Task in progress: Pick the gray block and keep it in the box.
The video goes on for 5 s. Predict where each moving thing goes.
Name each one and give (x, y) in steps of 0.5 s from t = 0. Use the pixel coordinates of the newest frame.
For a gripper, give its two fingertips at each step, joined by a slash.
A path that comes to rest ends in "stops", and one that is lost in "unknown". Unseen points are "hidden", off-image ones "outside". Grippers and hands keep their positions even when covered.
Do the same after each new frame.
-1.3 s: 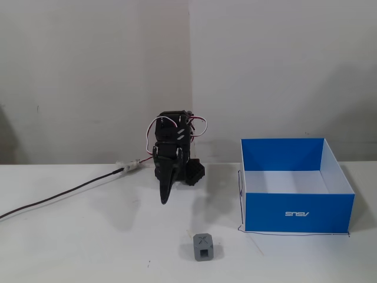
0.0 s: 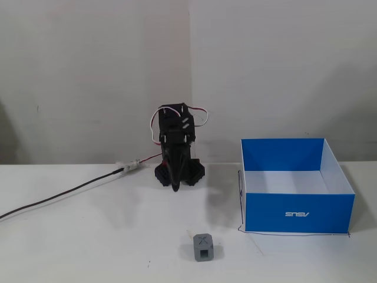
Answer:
gray block: (203, 247) (203, 247) (203, 247) (203, 247) (203, 247) (204, 245) (205, 214) (227, 165) (261, 126) (290, 150) (319, 194)
gripper: (178, 191)/(177, 185) (193, 182)/(194, 175) (209, 202)/(212, 203) (200, 220)/(201, 232) (197, 235)/(197, 254) (207, 245)/(209, 256) (202, 223)/(203, 229) (236, 156)/(239, 152) (264, 133)/(271, 127) (285, 156)/(295, 152) (290, 153)/(300, 149)

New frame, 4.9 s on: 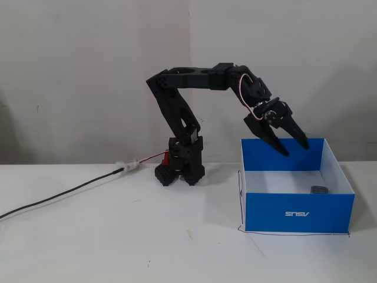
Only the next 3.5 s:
gripper: (291, 157)/(306, 151) (270, 150)/(270, 149) (218, 155)/(218, 154) (178, 150)/(178, 150) (169, 172)/(169, 172) (172, 196)/(172, 196) (159, 204)/(159, 204) (158, 204)/(158, 203)

